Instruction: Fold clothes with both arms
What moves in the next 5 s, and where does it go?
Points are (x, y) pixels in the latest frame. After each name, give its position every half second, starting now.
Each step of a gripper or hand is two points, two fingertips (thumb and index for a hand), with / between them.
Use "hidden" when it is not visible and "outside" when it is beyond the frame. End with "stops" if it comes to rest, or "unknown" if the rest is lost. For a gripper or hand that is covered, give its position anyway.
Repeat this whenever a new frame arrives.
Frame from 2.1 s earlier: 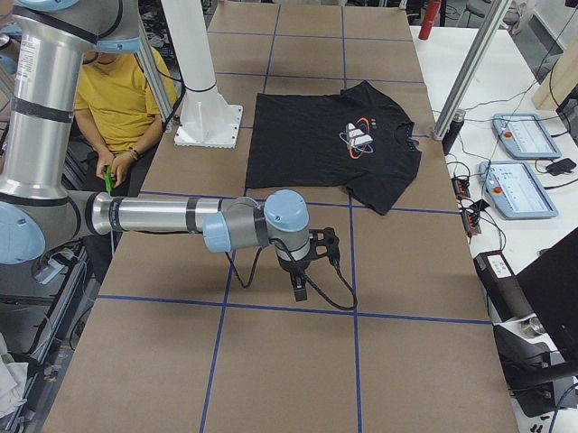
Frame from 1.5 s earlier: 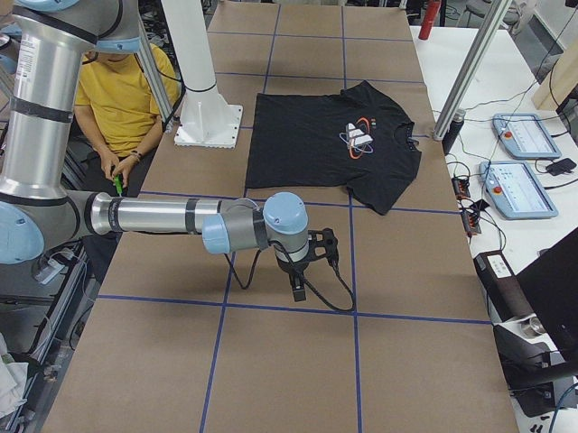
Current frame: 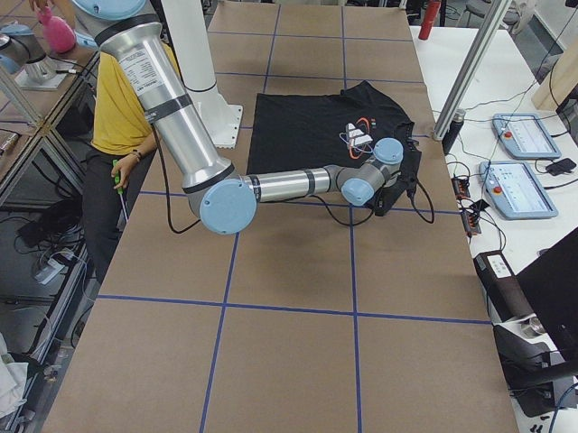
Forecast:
pink plush toy: (58, 32) (63, 42) (69, 51) (83, 72) (107, 106) (132, 139) (139, 149) (139, 149) (139, 149) (139, 149) (135, 145)
hand on the left: (42, 9)/(34, 11) (49, 19)/(49, 22) (56, 29)/(63, 32) (70, 42)/(77, 42) (90, 57)/(90, 50) (111, 72)/(103, 59) (105, 66)/(104, 55) (92, 56)/(101, 49) (92, 56)/(101, 49) (91, 56)/(100, 49) (94, 78)/(102, 79)
hand on the right: (115, 170)/(117, 185) (115, 164)/(115, 178) (115, 158)/(114, 171) (120, 150)/(118, 161) (130, 140)/(127, 149) (140, 129)/(136, 136) (144, 126)/(140, 133) stops
robot's right gripper: (379, 194)/(377, 214) (384, 196)/(383, 214) (387, 200)/(386, 217) (384, 206)/(383, 222) (384, 207)/(383, 219) (383, 210)/(383, 215) (384, 203)/(384, 203) (376, 169)/(376, 169) (373, 151)/(373, 151) stops

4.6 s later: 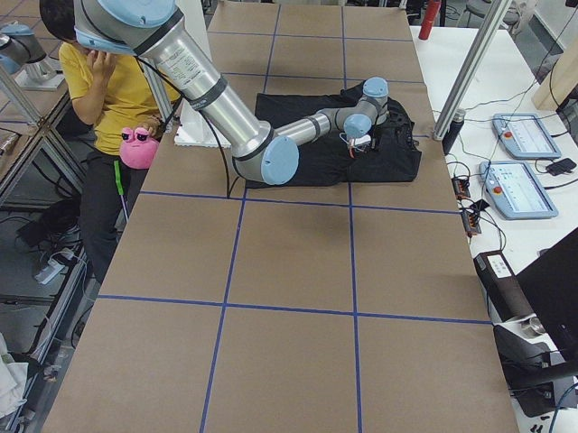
pink plush toy: (139, 149) (134, 144) (128, 140) (125, 137) (130, 142) stops
hand on the left: (91, 56)/(100, 49) (95, 84)/(103, 87) (99, 113)/(105, 125) (105, 133)/(111, 151) (116, 124)/(126, 134) (120, 117)/(132, 122) (124, 119)/(136, 123) (126, 123)/(137, 129) (125, 134)/(132, 142) (123, 145)/(127, 155) (119, 142)/(119, 153)
robot's left gripper: outside outside outside/(322, 3) (341, 26)/(336, 31) (356, 54)/(353, 59) (358, 71)/(356, 77) (362, 76)/(360, 81) (364, 77)/(363, 82) stops
robot's right gripper: (375, 150)/(375, 150) (375, 150)/(375, 151) (374, 143)/(372, 153) (362, 130)/(357, 147) (337, 139)/(332, 158) (331, 142)/(326, 162) stops

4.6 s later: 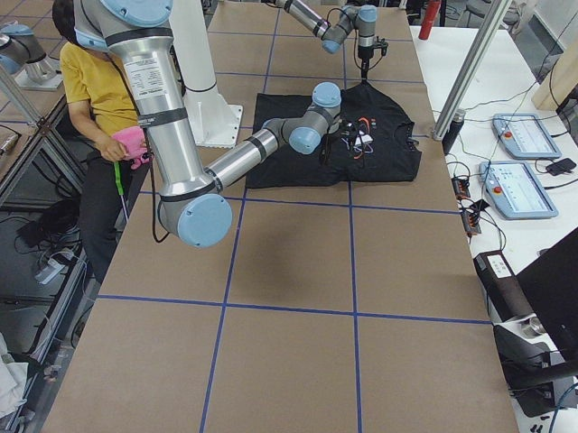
hand on the left: (123, 147)/(126, 158) (118, 141)/(118, 151) (113, 135)/(110, 145) (115, 125)/(116, 134) (121, 115)/(128, 124) stops
robot's left gripper: (363, 80)/(362, 84) (363, 82)/(362, 84) (366, 80)/(366, 80) (368, 78)/(368, 78) (370, 94)/(370, 94) (375, 101)/(375, 101) (376, 105)/(376, 105) (374, 104)/(375, 108) (364, 94)/(366, 98) (346, 79)/(348, 80) (340, 76)/(341, 76)
robot's right gripper: (330, 143)/(325, 163) (330, 144)/(325, 165) (331, 144)/(325, 164) (330, 146)/(324, 166) (330, 149)/(324, 169) (330, 150)/(324, 171) (330, 151)/(324, 172) (331, 151)/(324, 171) (321, 149)/(310, 168) (284, 159)/(270, 174) (265, 169)/(252, 182)

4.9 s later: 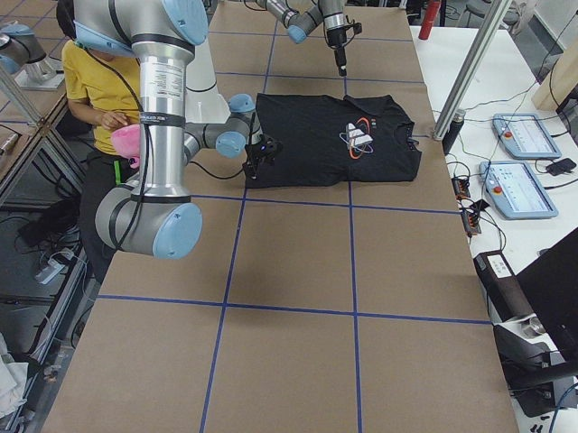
hand on the left: (121, 115)/(128, 124) (123, 115)/(131, 122) (122, 116)/(130, 123) (123, 120)/(130, 128) (128, 128)/(135, 136) (134, 136)/(141, 143) (130, 122)/(135, 136) (124, 118)/(130, 130) (119, 115)/(126, 124) (122, 115)/(131, 124) (124, 116)/(135, 124)
robot's left gripper: (340, 76)/(342, 76) (340, 76)/(342, 76) (339, 77)/(341, 77) (339, 77)/(341, 78) (339, 77)/(341, 78) (339, 77)/(341, 78) (339, 77)/(341, 78) (339, 78)/(341, 78) (338, 78)/(340, 79) (337, 79)/(339, 80) (316, 83)/(321, 84)
robot's right gripper: (268, 168)/(254, 182) (259, 172)/(247, 184) (252, 176)/(241, 187) (249, 180)/(240, 189) (247, 181)/(238, 190) (246, 182)/(239, 190) (247, 182)/(239, 190) (248, 183)/(241, 190) (246, 186)/(244, 188) (245, 186)/(245, 186) (243, 182)/(243, 182)

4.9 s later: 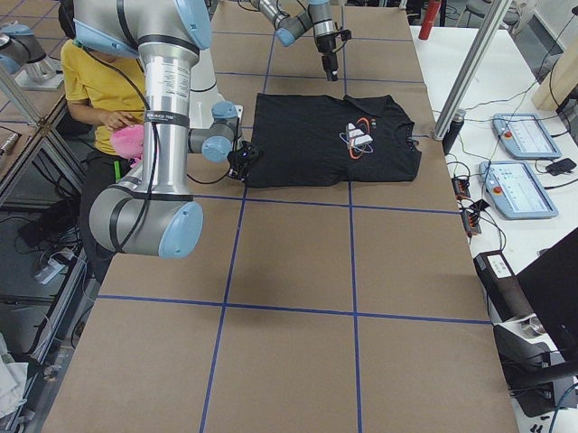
black printed T-shirt: (332, 141) (329, 142) (327, 143) (325, 143) (325, 143) (325, 143) (325, 143) (325, 143) (325, 143) (325, 143) (320, 141)
hand on the left: (125, 115)/(135, 124) (123, 117)/(133, 124) (122, 118)/(131, 125) (118, 119)/(126, 126) (114, 119)/(123, 126) (116, 117)/(124, 125) stops
robot's left gripper: (324, 82)/(329, 83) (290, 81)/(295, 86) (271, 80)/(275, 87) (260, 85)/(264, 92) (256, 91)/(259, 97) (256, 93)/(258, 98) (256, 94)/(257, 97) (254, 94)/(256, 97) (253, 94)/(255, 97) (254, 95)/(254, 96) (252, 87)/(252, 88)
robot's right gripper: (245, 182)/(244, 182) (239, 181)/(239, 181) (234, 181)/(234, 181) (233, 182)/(233, 182) (233, 181)/(233, 181) stops

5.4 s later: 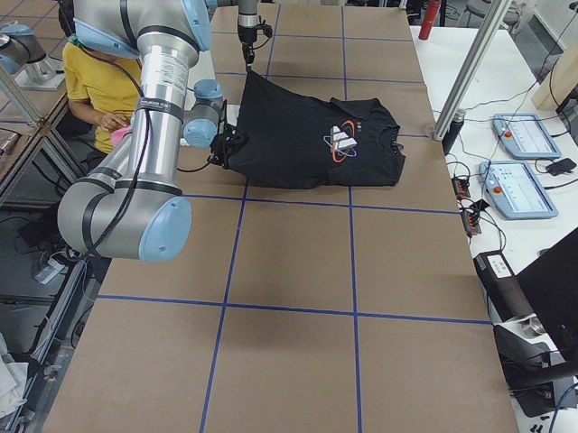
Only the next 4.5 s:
black printed T-shirt: (313, 139) (321, 140) (331, 140) (340, 141) (348, 141) (353, 141) stops
robot's left gripper: (248, 72)/(248, 72) (276, 65)/(276, 65) (312, 61)/(312, 61) (331, 65)/(331, 65) (346, 73)/(346, 73) (362, 82)/(362, 83) (370, 86)/(370, 86) (374, 79)/(380, 81) stops
robot's right gripper: (226, 168)/(226, 168) (240, 159)/(240, 159) (285, 141)/(284, 141) (321, 153)/(321, 153) (355, 164)/(355, 164) (377, 174)/(377, 174) (381, 178)/(379, 181) (381, 164)/(371, 177) (342, 169)/(328, 183) (329, 168)/(314, 183)

